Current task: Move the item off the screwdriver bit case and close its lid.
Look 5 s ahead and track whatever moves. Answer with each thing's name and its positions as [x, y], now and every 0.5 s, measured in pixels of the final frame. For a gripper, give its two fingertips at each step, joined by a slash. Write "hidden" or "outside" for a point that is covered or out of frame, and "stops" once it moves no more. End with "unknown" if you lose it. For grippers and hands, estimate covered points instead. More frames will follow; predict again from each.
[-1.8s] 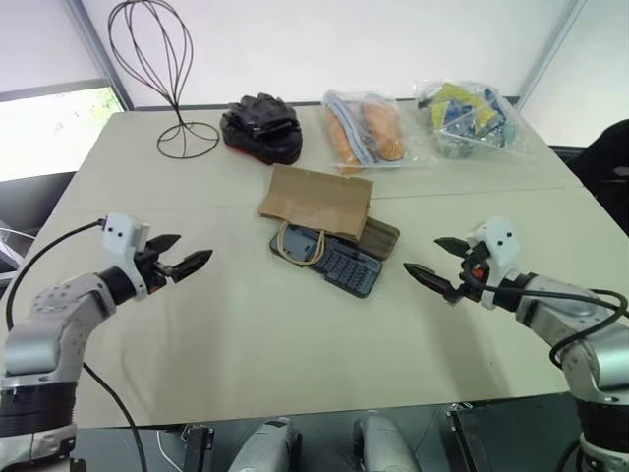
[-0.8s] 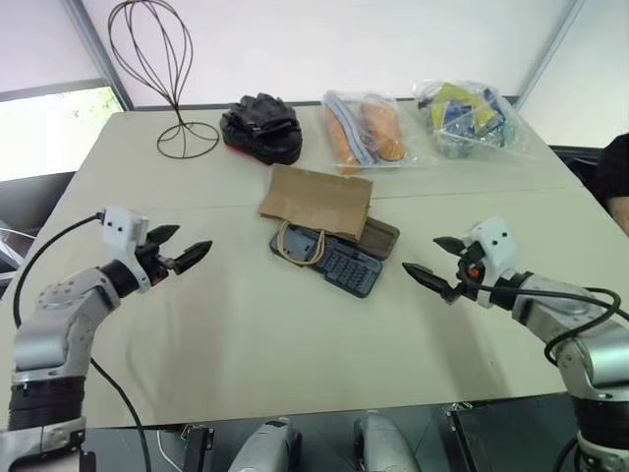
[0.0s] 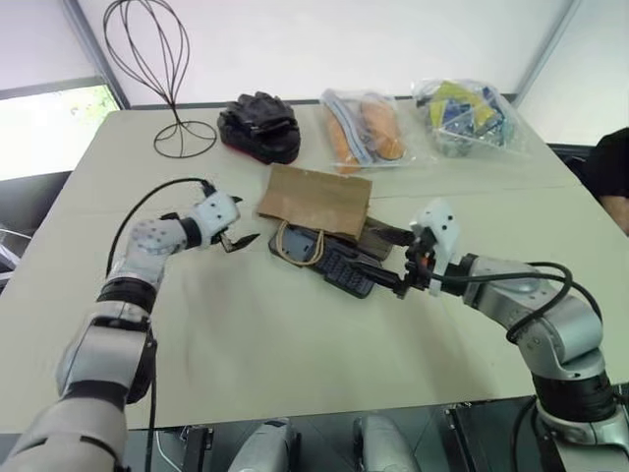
brown paper bag: [316, 204] [318, 204] [253, 186] [225, 169] [208, 144] [139, 156] [120, 195] [118, 199] [111, 201] [108, 202] [123, 201]
screwdriver bit case with tinted lid: [335, 247] [335, 247] [303, 238] [281, 230] [274, 228] [274, 228] [273, 228] [270, 228] [265, 229] [266, 232] [289, 248]
left gripper: [243, 200]/[260, 234] [270, 196]/[277, 218] [203, 190]/[207, 200] [173, 189]/[176, 192] [158, 181]/[162, 183] [96, 185]/[100, 188] [72, 216]/[109, 238] [122, 194]/[166, 221] [172, 201]/[203, 223] [183, 224]/[211, 246] [186, 223]/[215, 247]
right gripper: [371, 231]/[346, 262] [384, 232]/[357, 263] [382, 232]/[354, 259] [379, 231]/[350, 256] [376, 231]/[348, 255] [378, 234]/[349, 257] [378, 235]/[350, 259] [375, 207]/[344, 228] [333, 201]/[312, 222] [297, 216]/[289, 242] [314, 220]/[311, 231]

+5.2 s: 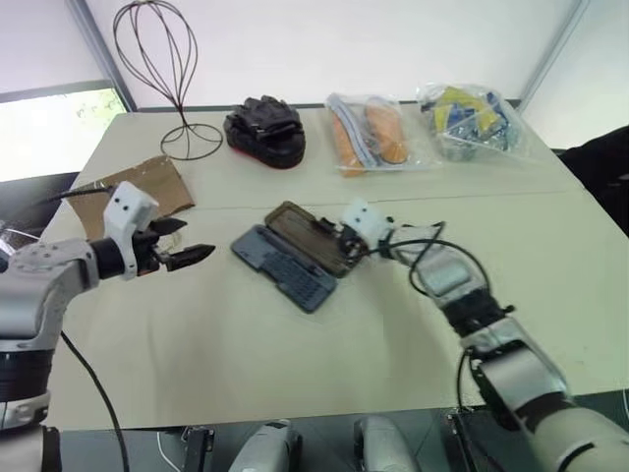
brown paper bag: [129, 201] [121, 202] [113, 205] [113, 205] [113, 205] [120, 203] [126, 204] [126, 210] [133, 208] [125, 204] [125, 204]
screwdriver bit case with tinted lid: [298, 255] [342, 293] [338, 283] [338, 285] [338, 285] [342, 285] [344, 287] [340, 291] [339, 277] [333, 268] [333, 266]
left gripper: [188, 223]/[216, 247] [240, 264]/[253, 302] [255, 264]/[266, 302] [255, 263]/[269, 300] [292, 268]/[298, 286] [310, 291]/[310, 296] [306, 294]/[306, 298] [303, 300]/[303, 304] [303, 304]/[303, 308] [312, 300]/[311, 304] [252, 197]/[251, 201]
right gripper: [321, 222]/[319, 226] [374, 253]/[371, 256] [353, 238]/[353, 242] [355, 214]/[354, 255] [392, 173]/[371, 216] [389, 191]/[368, 230] [368, 222]/[355, 252] [358, 248]/[354, 253] [351, 229]/[351, 233] [352, 223]/[353, 227] [355, 221]/[356, 225]

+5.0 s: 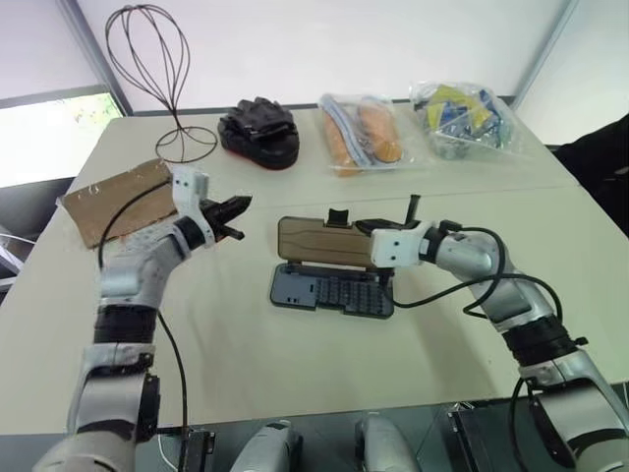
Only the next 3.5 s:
brown paper bag: [125, 204] [123, 203] [121, 203] [133, 195] [135, 193] [132, 195] [125, 199] [141, 192]
screwdriver bit case with tinted lid: [333, 266] [333, 270] [334, 285] [342, 293] [345, 293] [341, 296] [336, 299] [344, 294]
left gripper: [252, 197]/[251, 201] [299, 228]/[298, 231] [303, 251]/[302, 255] [315, 209]/[315, 212] [336, 242]/[335, 245] [335, 271]/[332, 274] [333, 272]/[330, 275] [324, 228]/[323, 232]
right gripper: [355, 221]/[356, 225] [350, 217]/[347, 241] [424, 189]/[399, 231] [375, 283]/[354, 315] [345, 324]/[340, 334] [330, 314]/[329, 319] [326, 318]/[326, 323] [356, 322]/[354, 326]

